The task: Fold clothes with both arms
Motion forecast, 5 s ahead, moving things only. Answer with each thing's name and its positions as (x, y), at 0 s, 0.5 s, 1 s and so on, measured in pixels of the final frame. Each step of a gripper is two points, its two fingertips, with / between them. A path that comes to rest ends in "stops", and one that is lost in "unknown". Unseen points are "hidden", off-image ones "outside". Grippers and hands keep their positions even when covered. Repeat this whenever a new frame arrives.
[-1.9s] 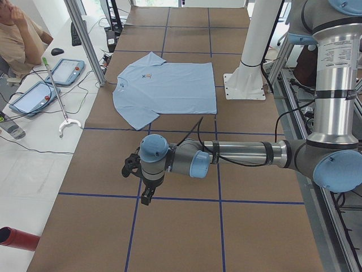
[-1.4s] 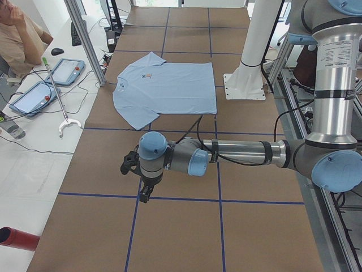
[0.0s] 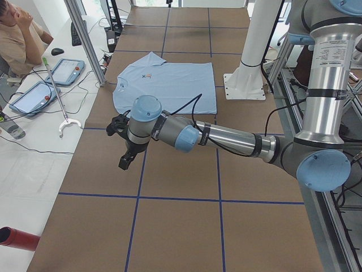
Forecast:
robot's left gripper: (126, 167)/(139, 151) (125, 165)/(138, 149) (123, 163)/(137, 147) (122, 162)/(136, 146) stops
robot's right gripper: (170, 8)/(168, 5) (156, 22)/(156, 18) (149, 39)/(149, 36) (150, 50)/(151, 46) (150, 53)/(151, 50) (151, 54)/(151, 51) (151, 54)/(151, 52) (150, 54)/(150, 54) (148, 60)/(148, 60) (147, 68)/(147, 68) (146, 70)/(146, 70)

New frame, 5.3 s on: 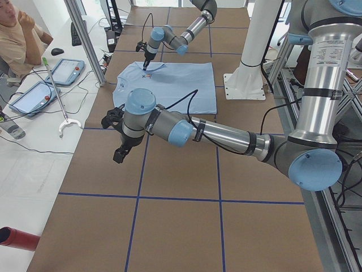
robot's left gripper: (120, 160)/(134, 145) (120, 159)/(133, 143) (125, 148)/(136, 134) (130, 142)/(135, 127) (133, 133)/(135, 124) (134, 129)/(135, 122) (136, 131)/(137, 124) (137, 129)/(138, 126) (136, 120)/(136, 120) (141, 104)/(141, 103) (142, 98)/(142, 98)
robot's right gripper: (145, 70)/(145, 70) (143, 72)/(144, 70) (141, 65)/(143, 58) (141, 44)/(142, 38) (142, 36)/(142, 31) stops

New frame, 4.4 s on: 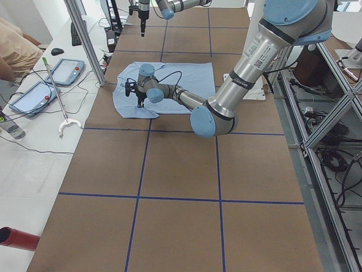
robot's left gripper: (139, 108)/(139, 107) (142, 98)/(142, 98) (142, 98)/(142, 97) (146, 99)/(146, 89) (165, 100)/(166, 88) (194, 104)/(193, 92) (211, 110)/(208, 101) (213, 114)/(211, 106) (214, 115)/(212, 108) (214, 115)/(213, 109) (214, 110)/(214, 110)
robot's right gripper: (143, 37)/(143, 31) (143, 37)/(144, 32) (144, 39)/(144, 33) (152, 44)/(152, 39) (176, 50)/(178, 45) (198, 54)/(200, 50) (204, 56)/(206, 53) stops

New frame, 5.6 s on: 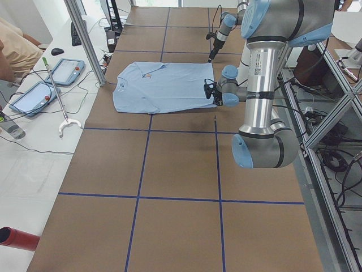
light blue t-shirt: (165, 87) (165, 87) (165, 87) (165, 87) (170, 85) (177, 87) (174, 90) (169, 93) (168, 93) stops
robot's left gripper: (214, 104)/(214, 103) (214, 102)/(214, 102) (214, 102)/(214, 101) (214, 101)/(214, 101) (222, 87)/(222, 87) (229, 70)/(229, 70) (195, 79)/(195, 79) (168, 93)/(168, 93) (154, 105)/(154, 105) (149, 114)/(149, 113) (148, 114)/(148, 113)
robot's right gripper: (209, 63)/(212, 60) (209, 65)/(212, 61) (210, 65)/(212, 63) (210, 64)/(211, 64) (212, 54)/(212, 54) (212, 38)/(212, 38) (191, 41)/(191, 41) (169, 49)/(169, 48) (158, 61)/(158, 61) (154, 61)/(154, 61) (152, 59)/(152, 59)

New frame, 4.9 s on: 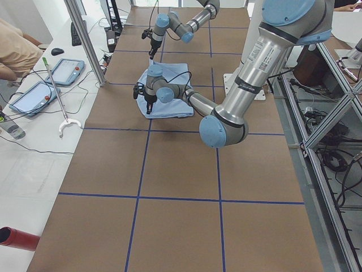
robot's left gripper: (148, 114)/(148, 113) (148, 113)/(148, 113) (146, 114)/(146, 111) (152, 113)/(155, 102) (179, 115)/(180, 103) (188, 114)/(188, 109) (191, 115)/(191, 110) stops

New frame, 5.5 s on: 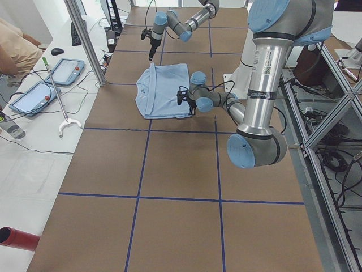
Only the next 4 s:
light blue t-shirt: (165, 92) (162, 94) (157, 100) (152, 107) (149, 108) stops
robot's left gripper: (191, 115)/(191, 113) (184, 117)/(184, 117) (152, 133)/(152, 133) (118, 138)/(118, 138) (110, 136)/(112, 134) (110, 138)/(118, 128) stops
robot's right gripper: (151, 61)/(154, 54) (151, 61)/(154, 54) (151, 61)/(154, 54) (151, 61)/(154, 54) (152, 64)/(156, 57) (154, 75)/(158, 69) (158, 84)/(161, 79) (162, 86)/(165, 82) (164, 87)/(166, 83)

